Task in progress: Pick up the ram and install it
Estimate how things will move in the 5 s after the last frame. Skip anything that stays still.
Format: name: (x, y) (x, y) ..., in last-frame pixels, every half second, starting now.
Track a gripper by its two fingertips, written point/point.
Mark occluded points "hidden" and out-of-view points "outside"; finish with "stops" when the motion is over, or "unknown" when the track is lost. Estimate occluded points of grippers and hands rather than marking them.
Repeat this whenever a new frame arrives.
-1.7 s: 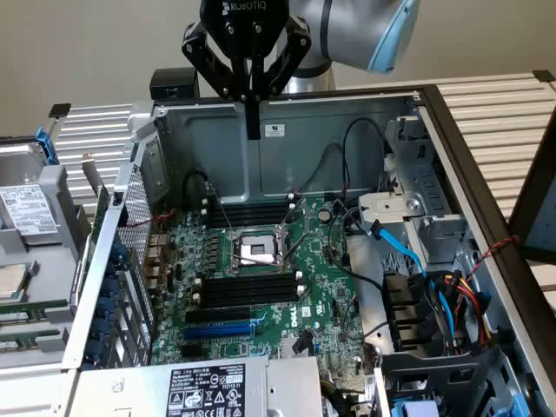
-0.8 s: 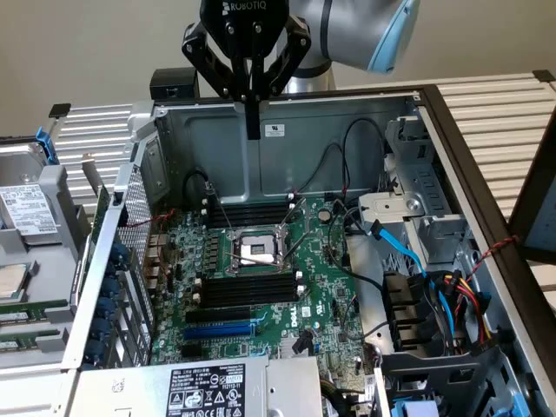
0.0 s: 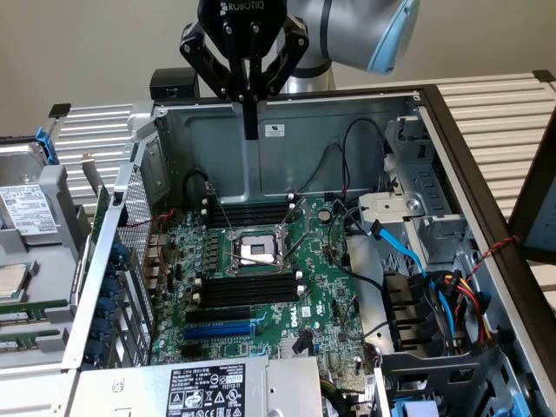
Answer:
black Robotiq gripper: (248, 139)/(255, 138) (229, 141)/(236, 140) (209, 142)/(218, 141) (189, 144)/(199, 143) (169, 146)/(179, 145) (149, 148)/(159, 147) (129, 149)/(139, 148) (110, 151)/(121, 150) (91, 153)/(102, 151) (72, 154)/(84, 153) (53, 156)/(65, 154)

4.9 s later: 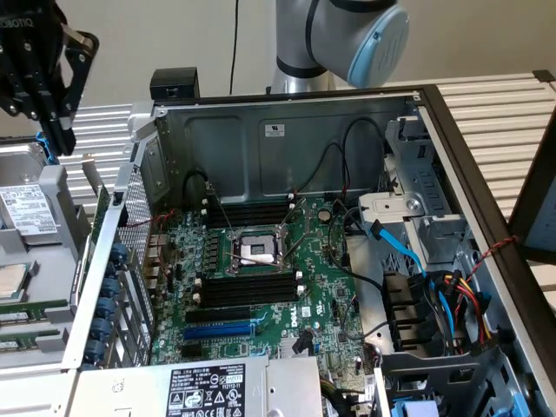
black Robotiq gripper: (57, 155)/(69, 154) (35, 158)/(49, 156) (13, 160)/(30, 159) outside outside outside outside outside outside outside outside

